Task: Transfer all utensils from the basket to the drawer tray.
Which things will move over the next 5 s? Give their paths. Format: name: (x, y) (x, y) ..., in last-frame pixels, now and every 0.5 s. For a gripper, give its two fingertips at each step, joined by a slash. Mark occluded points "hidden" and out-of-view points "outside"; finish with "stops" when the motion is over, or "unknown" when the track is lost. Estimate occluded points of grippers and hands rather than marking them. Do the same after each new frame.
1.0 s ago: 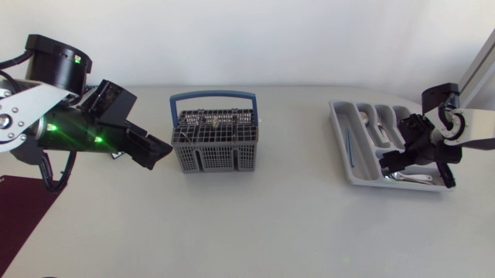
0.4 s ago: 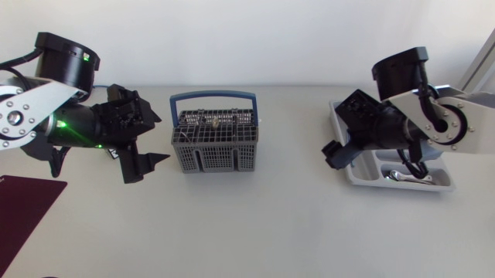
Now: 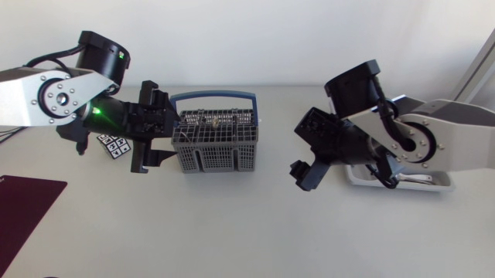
metal spoon: (188, 141) (188, 141) (189, 140) (191, 137) (188, 128) (195, 122) (205, 117) (191, 156) (171, 205) (155, 245) (155, 245)
robot's left gripper: (181, 118)/(176, 152) (189, 115)/(180, 144) (193, 115)/(183, 144) (192, 110)/(181, 139) (186, 97)/(175, 130) (173, 75)/(168, 114) (179, 90)/(179, 90) (209, 120)/(209, 120) (218, 126)/(218, 126) (174, 155)/(174, 155) (149, 178)/(154, 184)
robot's right gripper: (291, 170)/(312, 142) (280, 186)/(297, 158) (270, 188)/(286, 160) (267, 189)/(283, 160) (266, 191)/(282, 162) (268, 189)/(284, 157) (259, 177)/(280, 144) (241, 159)/(266, 125) (239, 162)/(261, 132) (223, 189)/(239, 160) (187, 222)/(200, 189)

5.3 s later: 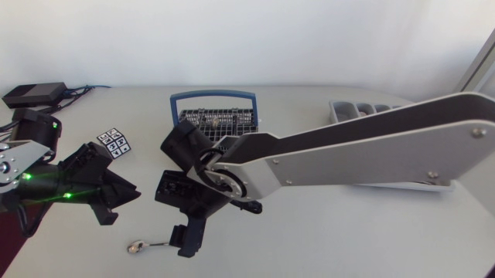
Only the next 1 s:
robot's left gripper: (136, 187)/(141, 195) (127, 202)/(131, 211) (127, 229)/(128, 240)
robot's right gripper: (175, 239)/(186, 205) (160, 255)/(169, 220) (151, 259)/(159, 226)

